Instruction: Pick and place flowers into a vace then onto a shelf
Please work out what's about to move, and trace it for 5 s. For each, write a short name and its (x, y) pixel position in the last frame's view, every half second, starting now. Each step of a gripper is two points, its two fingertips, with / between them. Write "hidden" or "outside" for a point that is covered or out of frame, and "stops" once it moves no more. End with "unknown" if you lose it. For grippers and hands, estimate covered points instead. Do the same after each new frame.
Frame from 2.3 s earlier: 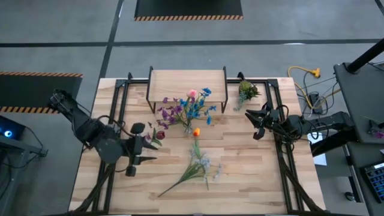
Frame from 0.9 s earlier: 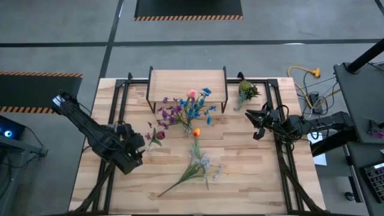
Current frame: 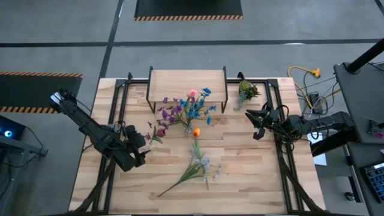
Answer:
small clear glass vase: (147, 148) (147, 148) (148, 148) (152, 151) (155, 154) (158, 157) (156, 157) stops
dark red tulip: (157, 136) (158, 136) (160, 140) (157, 144) (161, 141) (165, 139) (166, 142) (166, 146) (167, 150) stops
robot's left gripper: (148, 140)/(151, 151) (150, 139)/(153, 149) (152, 142)/(154, 148) (159, 146)/(160, 152) (162, 151)/(164, 158) (162, 154)/(164, 161) (162, 155)/(163, 162) (160, 152)/(161, 161) (158, 149)/(159, 161) (151, 149)/(151, 162) (151, 162)/(151, 175)

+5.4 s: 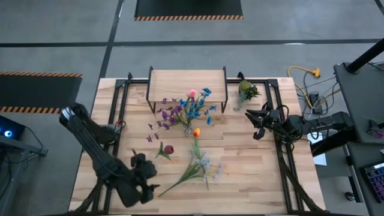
pale blue flower bunch: (196, 170) (196, 170) (196, 170) (196, 170) (196, 170) (198, 171) (200, 172) (207, 180) (205, 198) (187, 191) (167, 169)
robot's left gripper: (157, 173)/(159, 186) (170, 181)/(175, 193) (177, 178)/(183, 189) (177, 177)/(183, 187) (179, 177)/(184, 186) (181, 181)/(182, 183) (182, 181)/(182, 182) (189, 185)/(189, 185) (188, 192)/(188, 192) (175, 173)/(175, 173) (151, 149)/(151, 149)

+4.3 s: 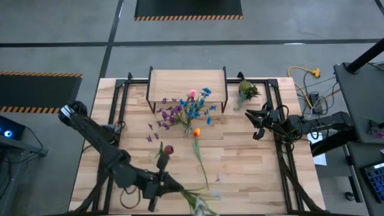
dark red tulip: (164, 152) (164, 152) (164, 152) (164, 152) (164, 152) (164, 148) (164, 145) (164, 141) stops
pale blue flower bunch: (196, 200) (175, 178) (154, 156) (155, 151) (161, 151) (163, 150) (164, 149) (165, 148) (159, 148) (154, 148) (154, 151)
robot's left gripper: (181, 188)/(181, 188) (158, 156)/(158, 156) (147, 146)/(147, 147) (153, 152)/(152, 152) (158, 153)/(158, 153) (160, 151)/(160, 151) (159, 151)/(159, 151) (159, 149)/(159, 152) (156, 145)/(155, 154) (149, 141)/(147, 152) (150, 145)/(148, 156)

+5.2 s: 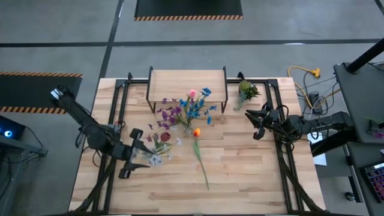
robot's left gripper: (151, 153)/(148, 164) (149, 138)/(148, 150) (143, 113)/(145, 124) (142, 122)/(142, 129) (135, 121)/(135, 121) (143, 113)/(143, 113) (145, 120)/(145, 120) (143, 122)/(143, 122) stops
robot's right gripper: (245, 113)/(246, 111) (245, 113)/(246, 111) (245, 113)/(246, 111) (247, 121)/(247, 118) (248, 121)/(248, 116) (246, 123)/(245, 116) (247, 122)/(246, 116) (233, 124)/(234, 118) (214, 137)/(217, 131) (199, 146)/(203, 141) (191, 153)/(195, 148)

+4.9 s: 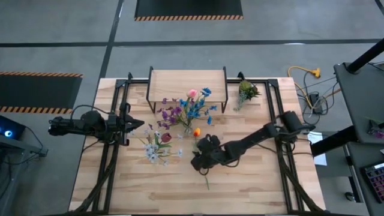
orange-yellow tulip: (199, 154) (201, 152) (205, 155) (208, 157) (211, 156) (206, 160) (205, 162) (199, 161) (200, 166) (198, 170) (197, 174)
robot's right gripper: (193, 151)/(197, 147) (194, 151)/(198, 146) (199, 150)/(199, 149) (202, 153)/(202, 153) (206, 153)/(206, 153) (199, 156)/(199, 156) (199, 159)/(199, 159) (195, 161)/(195, 161) (196, 165)/(196, 165) (196, 166)/(196, 164) (201, 176)/(200, 168)

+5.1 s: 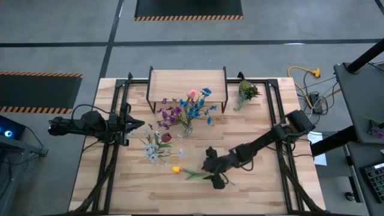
orange-yellow tulip: (196, 175) (196, 175) (193, 174) (181, 174) (170, 179) (167, 177) (156, 177) (167, 164) (187, 144) (187, 129) (186, 125)
robot's right gripper: (202, 178)/(201, 170) (200, 178)/(199, 170) (200, 172)/(199, 171) (184, 173)/(184, 173) (171, 180)/(171, 180) (167, 177)/(167, 177) (153, 172)/(153, 172) (157, 172)/(157, 172) (183, 143)/(183, 143) (183, 122)/(183, 122) (181, 120)/(181, 120)

